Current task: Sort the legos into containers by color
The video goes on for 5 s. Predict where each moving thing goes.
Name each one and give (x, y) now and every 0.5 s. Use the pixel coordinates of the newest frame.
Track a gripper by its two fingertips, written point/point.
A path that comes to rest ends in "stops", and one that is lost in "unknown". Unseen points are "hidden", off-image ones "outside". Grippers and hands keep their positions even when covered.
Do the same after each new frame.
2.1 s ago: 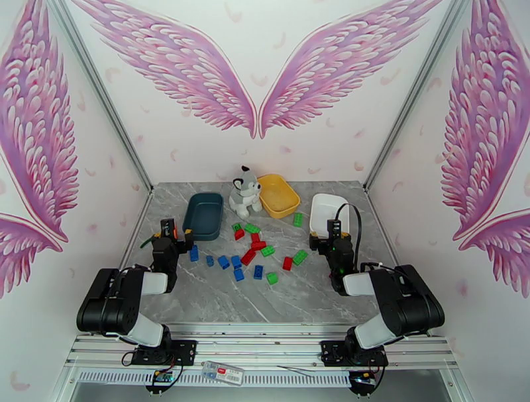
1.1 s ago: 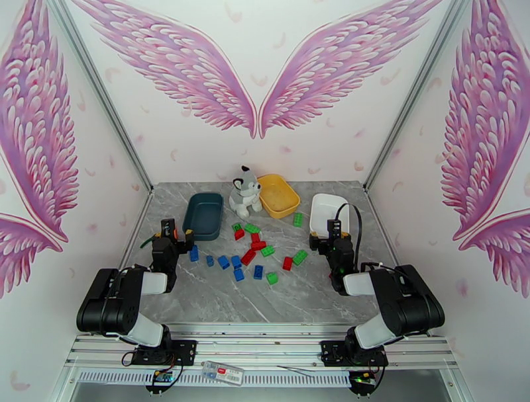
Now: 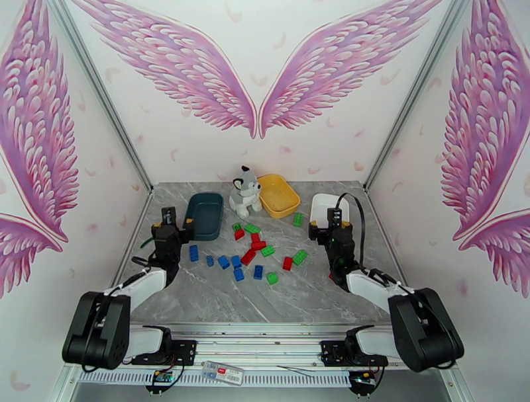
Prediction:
small green lego brick: (272, 278) (272, 278) (272, 278) (272, 278) hidden hidden hidden hidden hidden (335, 235) (335, 235)
left gripper: (157, 224)/(190, 220) (162, 218)/(193, 207) (192, 239)/(220, 231) (191, 244)/(217, 238) (203, 247)/(229, 243) (215, 250)/(242, 248) (226, 250)/(252, 250) (237, 250)/(263, 252) (238, 248)/(264, 249) (219, 244)/(245, 240) (216, 243)/(241, 239)
right gripper: (313, 223)/(346, 223) (308, 219)/(336, 226) (273, 256)/(298, 257) (271, 278)/(289, 274) (271, 275)/(285, 272) (272, 272)/(281, 270) (287, 253)/(299, 253) (305, 229)/(323, 233) (287, 229)/(310, 230) (263, 252)/(282, 246) (259, 255)/(274, 249)

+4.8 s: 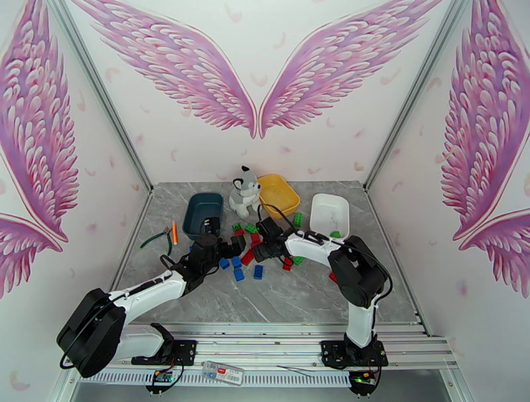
green lego brick: hidden hidden hidden (301, 232) (323, 228) hidden hidden hidden hidden hidden hidden
left gripper: (215, 243)/(241, 238) (216, 244)/(242, 239) (224, 245)/(250, 243) (243, 247)/(267, 250) (258, 248)/(282, 259) (244, 240)/(275, 252) (228, 237)/(258, 240) (223, 239)/(252, 238) (223, 239)/(251, 239) (224, 239)/(252, 239) (236, 234)/(264, 235)
right gripper: (258, 256)/(275, 249) (260, 255)/(272, 249) (271, 248)/(280, 245) (294, 234)/(303, 233) (314, 215)/(332, 220) (308, 214)/(330, 221) (286, 220)/(307, 221) (284, 221)/(304, 221) (287, 222)/(305, 221) (290, 222)/(303, 221) (299, 220)/(308, 220)

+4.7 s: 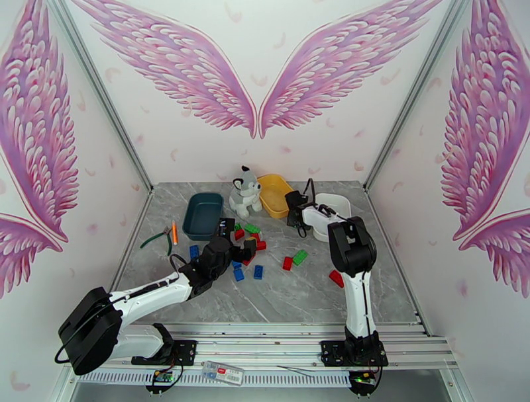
left gripper: (224, 239)/(252, 239) (244, 230)/(272, 233) (264, 222)/(291, 227) (282, 220)/(306, 228) (288, 232)/(304, 243) (293, 249)/(303, 257) (298, 250)/(309, 258) (297, 243)/(307, 250) (297, 237)/(305, 242) (296, 230)/(307, 234) (295, 223)/(311, 225)
right gripper: (291, 222)/(301, 221) (304, 219)/(313, 220) (317, 217)/(326, 219) (324, 216)/(337, 221) (324, 222)/(345, 231) (330, 237)/(352, 249) (328, 243)/(349, 255) (331, 243)/(352, 255) (333, 243)/(356, 255) stops

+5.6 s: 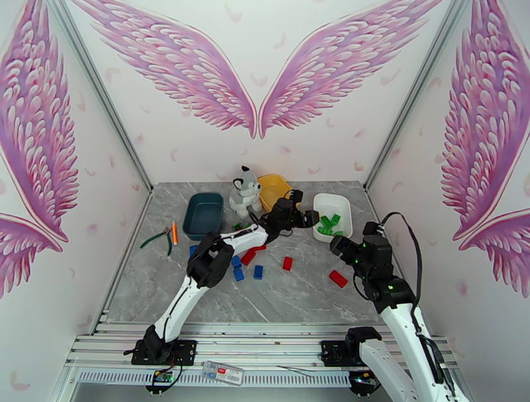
green lego brick: hidden (252, 229) (252, 229) (252, 229) hidden hidden hidden hidden (330, 227) hidden hidden
left gripper: (293, 214)/(316, 214) (252, 229)/(277, 230) (217, 250)/(243, 249) (201, 262)/(228, 260) (200, 264)/(226, 262) (204, 262)/(230, 261) (223, 251)/(248, 250) (246, 239)/(271, 240) (267, 232)/(291, 236) (235, 237)/(261, 237) (200, 246)/(225, 241)
right gripper: (335, 243)/(357, 255) (313, 244)/(337, 251) (269, 235)/(291, 233) (246, 228)/(263, 223) (245, 230)/(259, 225) (248, 232)/(257, 228) (254, 228)/(261, 225) (282, 222)/(292, 222) (323, 218)/(336, 221) (303, 213)/(325, 218) (251, 225)/(272, 222)

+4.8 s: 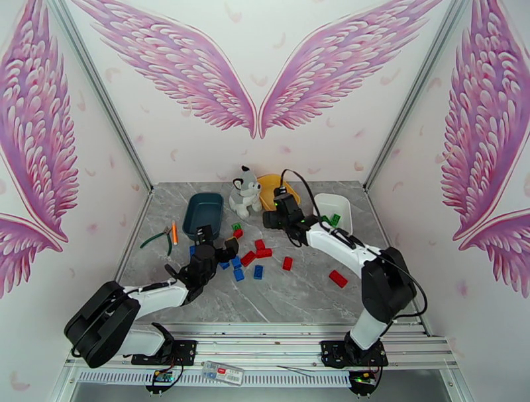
small green lego brick: (237, 227) hidden hidden hidden hidden hidden hidden hidden hidden hidden (329, 223)
left gripper: (209, 243)/(234, 239) (188, 251)/(211, 244) (187, 252)/(210, 247) (188, 252)/(211, 247) (189, 253)/(212, 247) (191, 255)/(214, 250) (212, 244)/(236, 240) (243, 236)/(268, 236) (265, 238)/(290, 241) (239, 238)/(265, 239) (215, 244)/(241, 242)
right gripper: (266, 220)/(288, 220) (229, 232)/(248, 226) (228, 231)/(243, 225) (229, 230)/(243, 225) (230, 229)/(242, 225) (231, 229)/(239, 226) (246, 229)/(253, 227) (293, 224)/(301, 224) (320, 219)/(331, 222) (307, 217)/(327, 223) (285, 243)/(306, 246)

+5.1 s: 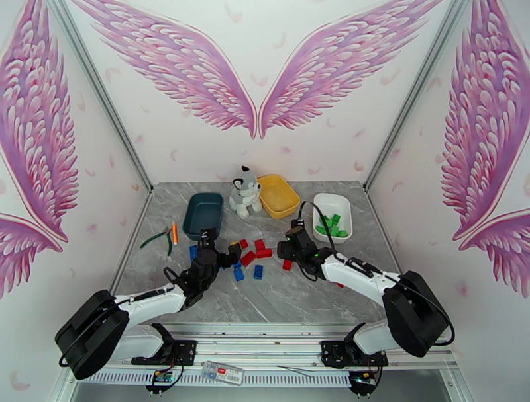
red lego brick: (287, 263) hidden hidden hidden hidden hidden (282, 203) stops
left gripper: (210, 246)/(237, 243) (207, 250)/(234, 248) (210, 251)/(236, 249) (217, 245)/(242, 244) (226, 231)/(251, 228) (228, 231)/(252, 228) (227, 238)/(251, 237) (223, 243)/(248, 242) (216, 247)/(240, 244) stops
right gripper: (280, 250)/(301, 251) (279, 266)/(296, 265) (281, 267)/(293, 264) (279, 254)/(288, 252) (274, 224)/(283, 224) (276, 199)/(287, 200) (273, 200)/(292, 204) (270, 224)/(291, 227) (256, 246)/(275, 244) (254, 245)/(269, 243) (253, 246)/(265, 243)

